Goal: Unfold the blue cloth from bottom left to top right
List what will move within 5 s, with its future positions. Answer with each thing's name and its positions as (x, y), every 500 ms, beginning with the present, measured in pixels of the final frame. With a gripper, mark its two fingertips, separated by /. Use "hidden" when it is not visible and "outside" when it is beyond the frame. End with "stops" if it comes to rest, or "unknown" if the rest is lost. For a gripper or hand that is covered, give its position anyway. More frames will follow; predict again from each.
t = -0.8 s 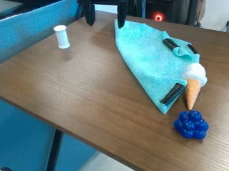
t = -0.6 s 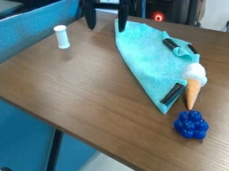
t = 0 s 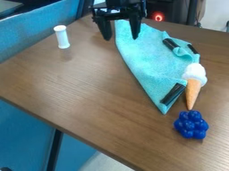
toy ice cream cone: (194, 83) (194, 83) (194, 83) (194, 83) (194, 83) (194, 83) (194, 83) (195, 83) (198, 84) (200, 84) (200, 84)
black robot gripper: (108, 40)/(135, 39) (116, 39)/(142, 32) (130, 40)/(154, 32) (145, 41)/(166, 33) (158, 47)/(180, 39) (168, 50)/(179, 46) (171, 50)/(178, 47) (168, 49)/(174, 46) (146, 47)/(152, 45) (124, 46)/(130, 43) (106, 50)/(113, 48)

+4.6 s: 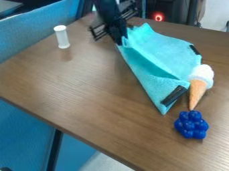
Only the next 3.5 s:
blue cloth: (160, 63) (154, 63) (147, 63) (140, 66) (133, 71) (118, 75) (109, 76) (107, 77)
black robot gripper: (120, 45)/(126, 42) (103, 51)/(110, 49) (86, 58)/(93, 56) (73, 62)/(81, 61) (64, 67)/(71, 66) (48, 66)/(55, 66) (39, 63)/(47, 65) (30, 55)/(52, 59)

